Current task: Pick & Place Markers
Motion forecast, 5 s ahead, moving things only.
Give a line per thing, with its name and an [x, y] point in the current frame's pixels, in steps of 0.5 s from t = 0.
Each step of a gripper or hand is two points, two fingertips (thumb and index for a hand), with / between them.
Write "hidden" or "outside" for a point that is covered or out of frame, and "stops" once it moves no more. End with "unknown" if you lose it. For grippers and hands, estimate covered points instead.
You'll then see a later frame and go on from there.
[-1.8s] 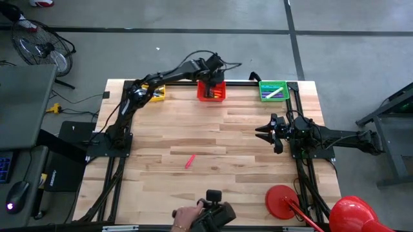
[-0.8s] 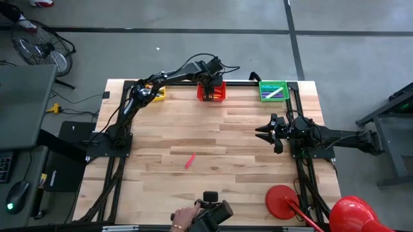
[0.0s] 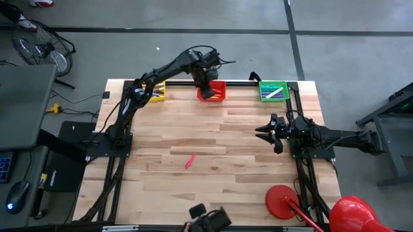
robot's left gripper: [204, 90]/[206, 94] [205, 109]/[207, 113] [214, 139]/[216, 144] [209, 150]/[211, 156] [196, 153]/[199, 158] [189, 158]/[192, 162] [187, 155]/[193, 163] [189, 156]/[196, 162] [188, 159]/[191, 162] [188, 162]/[189, 162] [187, 153]/[187, 154]

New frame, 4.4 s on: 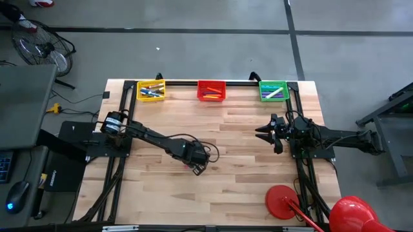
pink marker: [190, 161] hidden hidden hidden hidden hidden hidden [210, 88] stops
hand on the left: outside outside outside outside [171, 222]/[164, 223] [180, 214]/[174, 213] [184, 213]/[179, 210] [188, 212]/[184, 207] [189, 209]/[186, 204] [190, 206]/[186, 201] [190, 204]/[187, 198]
hand on the right: outside outside outside outside [184, 224]/[180, 220] [190, 212]/[187, 208] [199, 203]/[197, 200] [208, 194]/[206, 191] [209, 190]/[208, 187] [209, 188]/[207, 186] [208, 186]/[206, 184]
robot's left gripper: [188, 162]/[189, 163] [187, 155]/[188, 156] [187, 131]/[187, 132] [185, 106]/[185, 107] [191, 89]/[191, 90] [206, 81]/[206, 82] [212, 84]/[212, 85] [213, 86]/[213, 87] [210, 81]/[210, 82] [211, 84]/[211, 85] [210, 82]/[210, 85]

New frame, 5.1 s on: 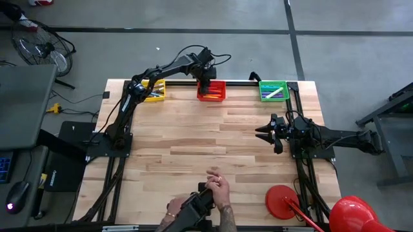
robot's left gripper: [210, 83]/[210, 85] [210, 78]/[210, 79] [216, 87]/[216, 88] [230, 113]/[230, 113] [236, 129]/[236, 129] [212, 128]/[212, 128] [180, 129]/[180, 129] [168, 132]/[168, 132] stops

